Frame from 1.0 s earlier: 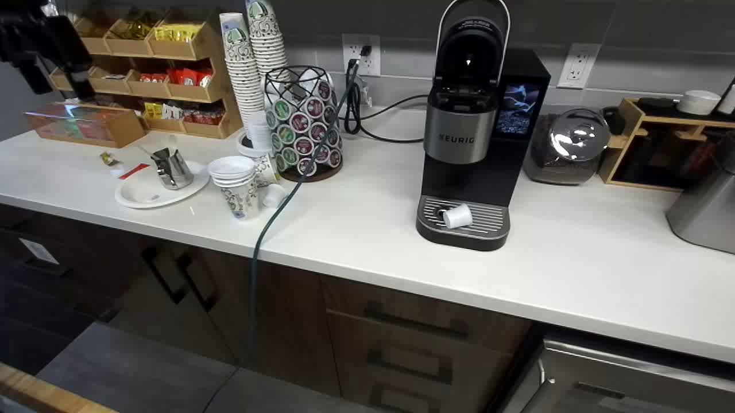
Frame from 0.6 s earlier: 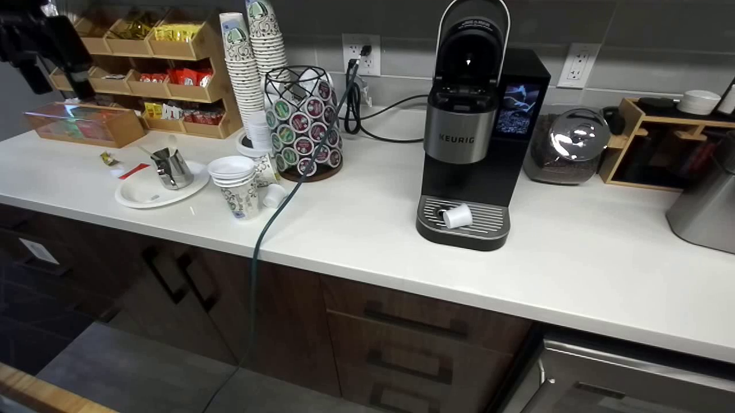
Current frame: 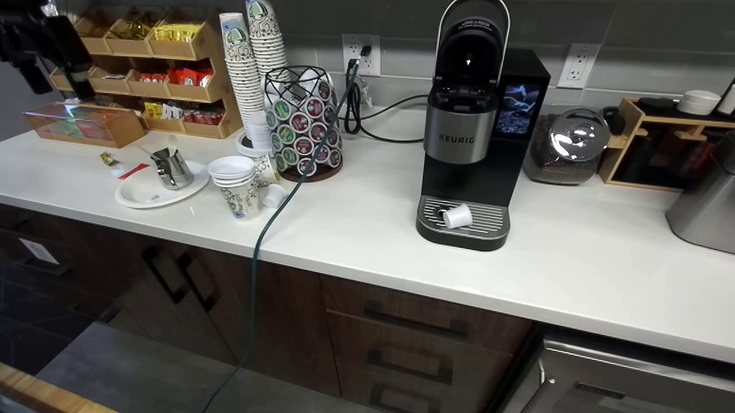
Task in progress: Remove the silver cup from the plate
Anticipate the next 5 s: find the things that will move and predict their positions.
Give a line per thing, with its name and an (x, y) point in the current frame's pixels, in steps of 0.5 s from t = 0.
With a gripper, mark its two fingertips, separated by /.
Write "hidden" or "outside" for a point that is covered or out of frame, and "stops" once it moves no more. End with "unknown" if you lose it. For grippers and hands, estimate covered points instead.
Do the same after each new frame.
silver metal cup: (172, 169) (172, 169) (172, 169) (172, 169) (172, 169) (172, 169) (172, 169) (172, 169) (174, 168) (173, 162) (157, 145)
gripper: (88, 98)/(47, 94) (88, 98)/(47, 94) (88, 98)/(47, 94) (102, 104)/(65, 103) (128, 136)/(93, 136) (135, 132)/(100, 132) (164, 156)/(128, 156) (174, 167)/(140, 167) (174, 169)/(156, 169) (168, 168)/(162, 169) (151, 146)/(144, 146)

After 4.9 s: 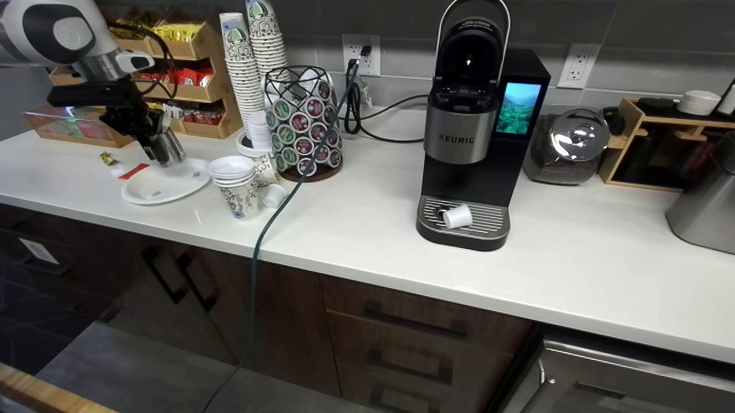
silver metal cup: (162, 146) (129, 140) (124, 139) (134, 128) (145, 126) (156, 128) (167, 133) (170, 138) stops
gripper: (155, 148)/(149, 149) (116, 137)/(109, 138) (116, 137)/(109, 138) (128, 122)/(122, 123) (139, 126)/(134, 126) (151, 126)/(146, 126) (160, 134)/(156, 133) (163, 139)/(158, 138) (164, 141)/(159, 140) (164, 133)/(147, 131) (140, 134)/(110, 133)

